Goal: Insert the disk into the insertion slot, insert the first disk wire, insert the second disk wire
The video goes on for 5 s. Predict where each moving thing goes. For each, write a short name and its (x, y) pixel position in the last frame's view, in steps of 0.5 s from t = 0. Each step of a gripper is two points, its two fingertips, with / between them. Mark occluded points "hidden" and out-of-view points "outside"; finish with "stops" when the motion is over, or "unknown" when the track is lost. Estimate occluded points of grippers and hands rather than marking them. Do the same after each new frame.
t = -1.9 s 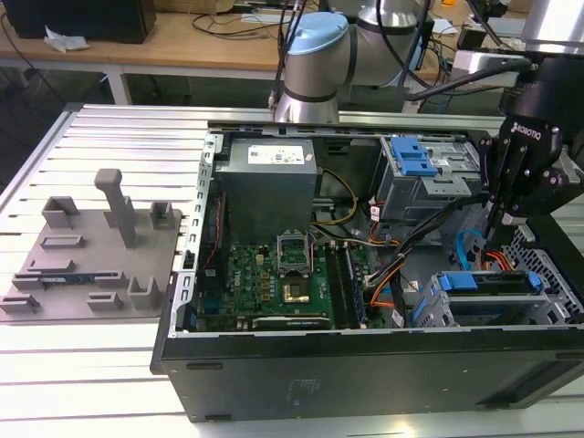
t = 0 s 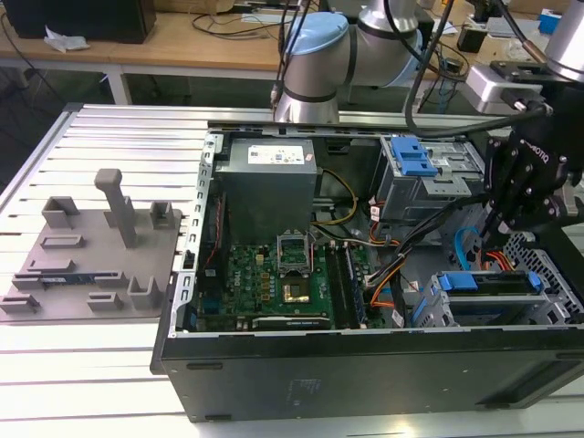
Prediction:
gripper: (491, 239)/(494, 243) (493, 242)/(495, 246) (493, 242)/(496, 246) (494, 241)/(496, 246) (494, 242)/(497, 247) (496, 242)/(498, 247) (496, 242)/(498, 247) (497, 244)/(499, 249) (499, 249)/(501, 254) (500, 257)/(502, 262) (500, 262)/(503, 267)

